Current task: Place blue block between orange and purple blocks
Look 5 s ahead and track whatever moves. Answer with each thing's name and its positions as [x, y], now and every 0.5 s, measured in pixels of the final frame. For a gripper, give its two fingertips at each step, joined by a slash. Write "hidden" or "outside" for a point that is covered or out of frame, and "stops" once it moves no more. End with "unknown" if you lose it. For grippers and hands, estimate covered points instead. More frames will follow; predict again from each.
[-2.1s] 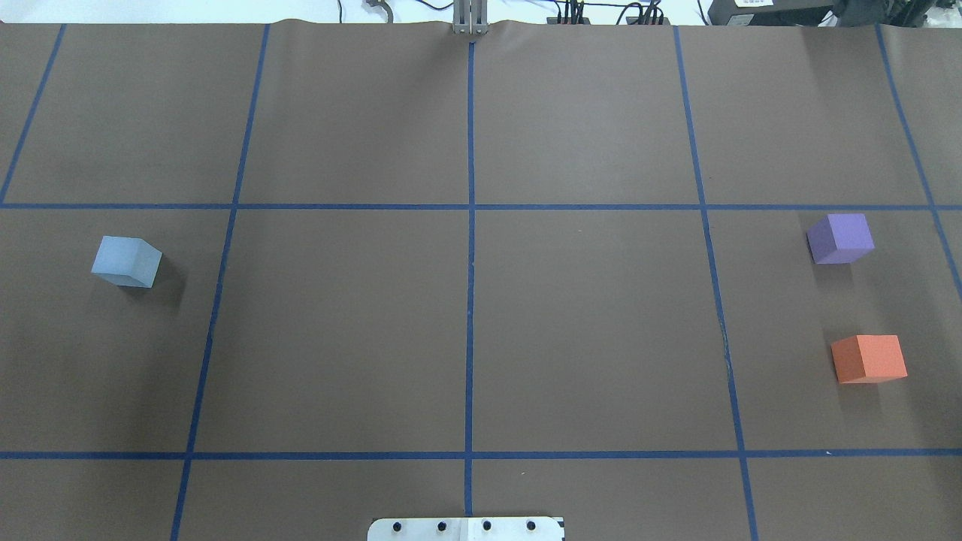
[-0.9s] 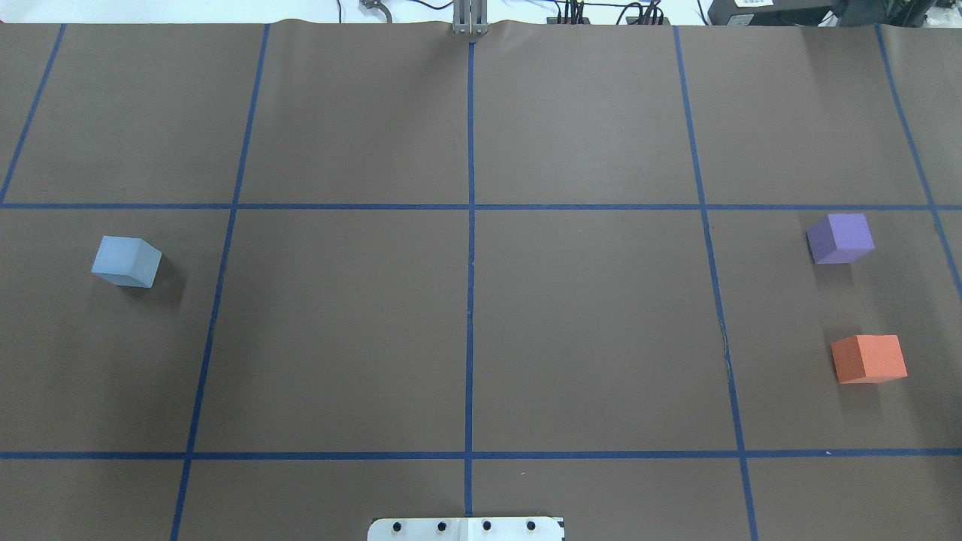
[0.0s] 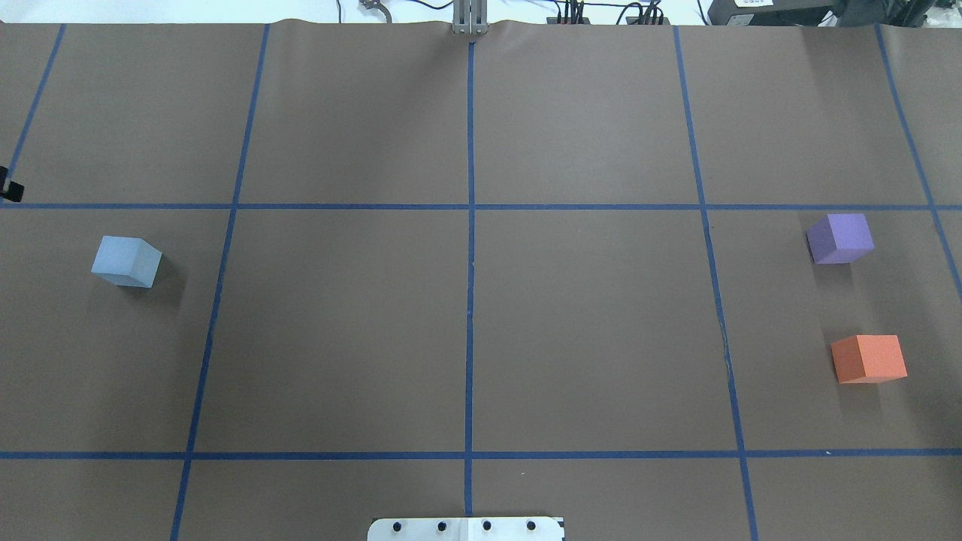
light blue block: [126, 261] [126, 261] [126, 261] [126, 261] [126, 261] [127, 261] [128, 261] [130, 261] [156, 247] [200, 218] [327, 215]
robot's left gripper: outside/[20, 199] [49, 231]/[108, 231] [75, 246]/[132, 248] [84, 252]/[141, 256] [93, 251]/[147, 255] [105, 255]/[158, 260] [109, 258]/[162, 263] [122, 258]/[164, 261] [138, 254]/[170, 256] [195, 218]/[231, 218] [329, 211]/[365, 204]

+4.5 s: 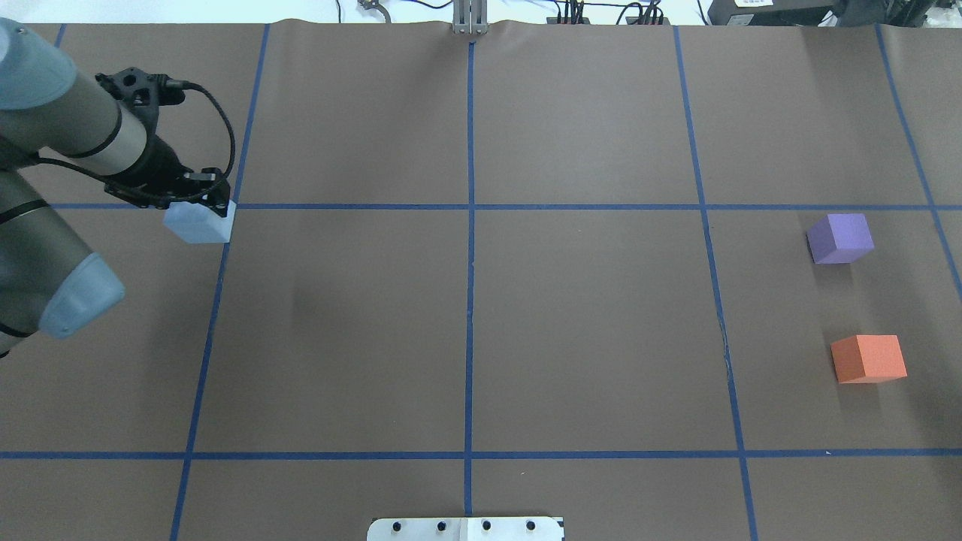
light blue block: [200, 218] [327, 215] [441, 215] [458, 225] [466, 236] stops
robot's left gripper: [195, 218]/[231, 218] [329, 211]/[365, 204] [428, 210]/[460, 205] [444, 221]/[476, 218] [452, 233]/[483, 231] [453, 237]/[489, 234] [442, 221]/[496, 217] [397, 192]/[454, 193] [266, 191]/[324, 198] [143, 189]/[202, 202] [62, 181]/[123, 198]
robot's right gripper: outside outside outside outside outside outside outside outside [803, 107]/[864, 112] [615, 139]/[682, 140] [496, 176]/[563, 172]

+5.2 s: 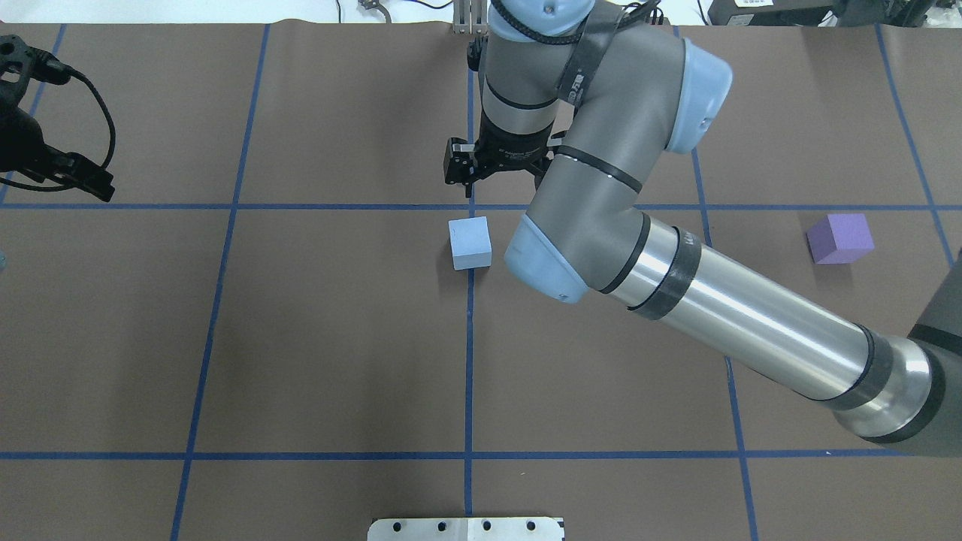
light blue block: [471, 242] [471, 242] [471, 242] [471, 242] [469, 242] [481, 228] [550, 203] [680, 180] [776, 173] [879, 202] [899, 240]
robot's left gripper: [56, 181]/[116, 198] [54, 181]/[114, 198] [53, 182]/[114, 199] [54, 182]/[114, 199] [54, 183]/[114, 200] [54, 182]/[114, 199] [16, 172]/[75, 190] outside outside outside outside
robot's right gripper: [469, 195]/[533, 189] [446, 228]/[504, 219] [449, 241]/[504, 230] [449, 245]/[502, 234] [448, 248]/[495, 238] [448, 229]/[481, 223] [523, 202]/[561, 196] [649, 178]/[687, 168] [798, 170]/[836, 161] [891, 200]/[929, 195] [881, 236]/[918, 234]

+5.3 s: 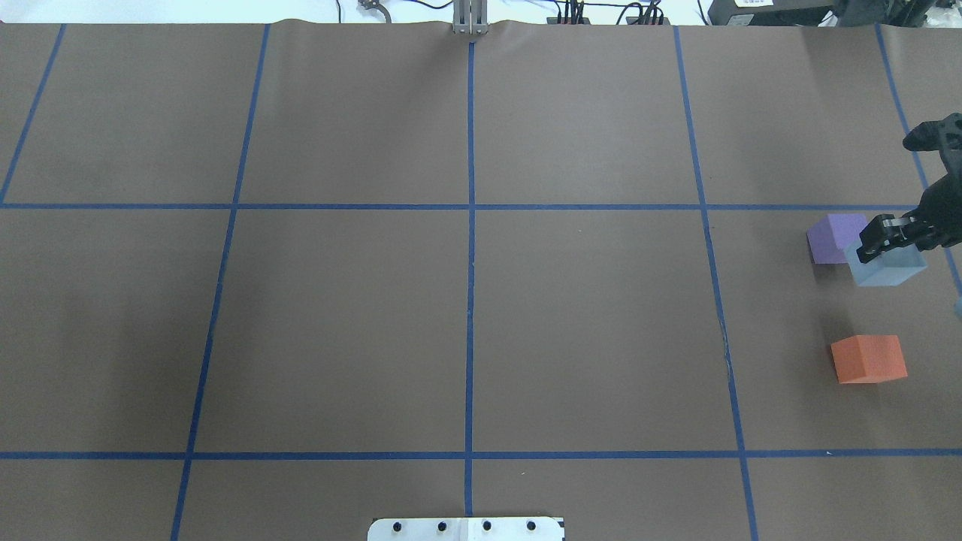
light blue block: [884, 258] [874, 276] [864, 287] [854, 287] stops
robot's right gripper: [865, 253]/[901, 251] [854, 273]/[889, 269] [846, 285]/[880, 281] [833, 283]/[867, 279] [831, 287]/[865, 283] [831, 291]/[866, 286] [825, 290]/[881, 282] [851, 272]/[910, 265] [906, 216]/outside outside outside

